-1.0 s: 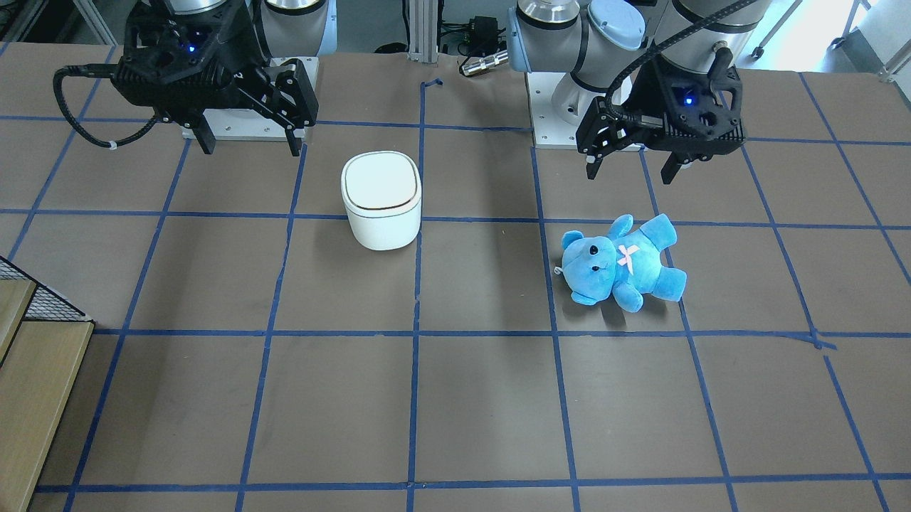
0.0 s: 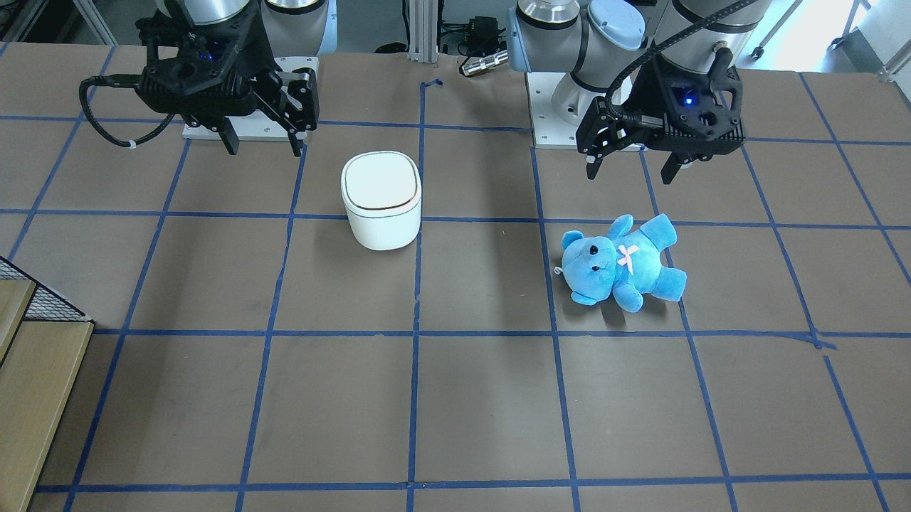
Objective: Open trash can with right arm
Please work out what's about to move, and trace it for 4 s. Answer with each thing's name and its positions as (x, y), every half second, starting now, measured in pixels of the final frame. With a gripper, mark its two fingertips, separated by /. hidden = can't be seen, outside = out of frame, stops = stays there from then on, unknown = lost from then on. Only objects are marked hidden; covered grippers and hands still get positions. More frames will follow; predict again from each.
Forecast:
white trash can lid: (380, 179) (380, 180) (380, 180) (381, 179) (386, 174) (391, 169) (394, 164) stops
robot's right gripper: (301, 150)/(236, 147) (336, 145)/(326, 144) (373, 160)/(372, 160) (376, 168)/(376, 168) (378, 176)/(378, 176) (378, 176)/(376, 176) (398, 165)/(352, 161) (334, 161)/(262, 153) (276, 159)/(198, 152)

